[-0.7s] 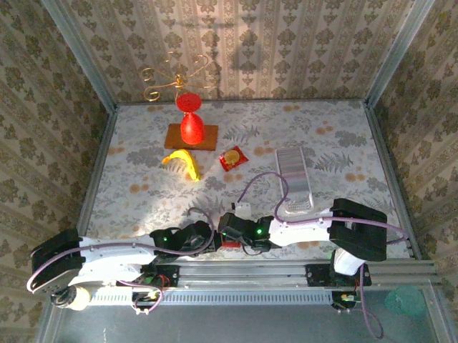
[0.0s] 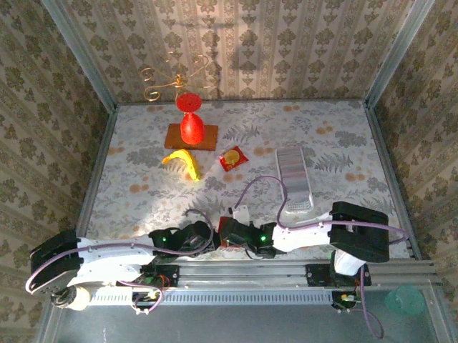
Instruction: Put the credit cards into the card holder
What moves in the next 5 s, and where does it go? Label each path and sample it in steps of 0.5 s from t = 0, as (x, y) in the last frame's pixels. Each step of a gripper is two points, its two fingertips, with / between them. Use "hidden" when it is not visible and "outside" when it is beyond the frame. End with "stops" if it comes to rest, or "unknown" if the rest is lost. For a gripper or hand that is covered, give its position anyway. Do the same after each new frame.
red card holder wallet: (230, 232) (228, 235) (228, 236) (236, 238) stops
robot's left gripper: (220, 238)/(220, 238) (213, 232)/(213, 232) (215, 228)/(215, 228) (199, 217)/(204, 216) (179, 204)/(199, 201) (154, 174)/(182, 169) (115, 174)/(142, 162) (116, 182)/(141, 172) (128, 168)/(153, 163) (130, 164)/(155, 160) (133, 163)/(158, 160)
robot's right gripper: (231, 231)/(231, 231) (229, 235)/(229, 235) (229, 235)/(229, 235) (235, 233)/(240, 232) (234, 213)/(248, 210) (257, 167)/(278, 159) (315, 152)/(344, 156) (309, 167)/(336, 167) (306, 164)/(331, 163) (311, 158)/(336, 160) (311, 158)/(336, 161)

